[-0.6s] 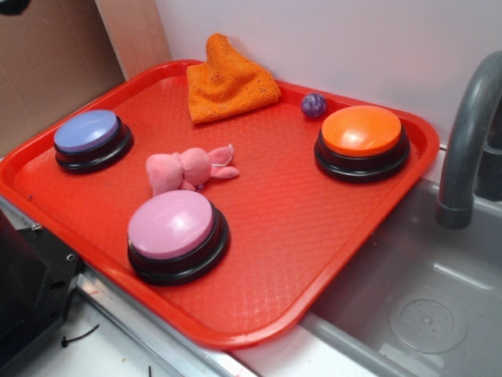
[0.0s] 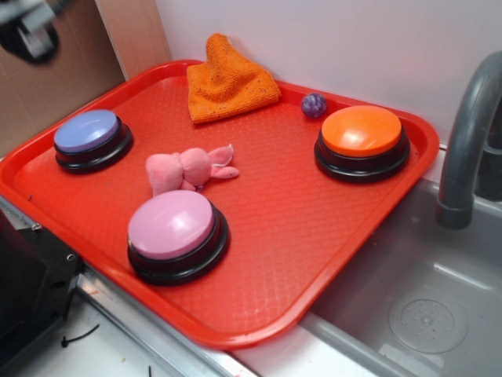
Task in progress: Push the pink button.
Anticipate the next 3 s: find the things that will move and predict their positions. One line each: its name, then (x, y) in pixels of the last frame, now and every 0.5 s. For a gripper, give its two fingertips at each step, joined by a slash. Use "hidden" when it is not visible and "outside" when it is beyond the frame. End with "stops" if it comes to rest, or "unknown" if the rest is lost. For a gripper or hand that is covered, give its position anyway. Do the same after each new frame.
robot's right gripper: (15, 41)/(48, 65) (128, 158)/(137, 203) (190, 195)/(200, 242) (181, 189)/(191, 238) (166, 145)/(180, 192) (138, 123)/(152, 165) (122, 103)/(139, 145)

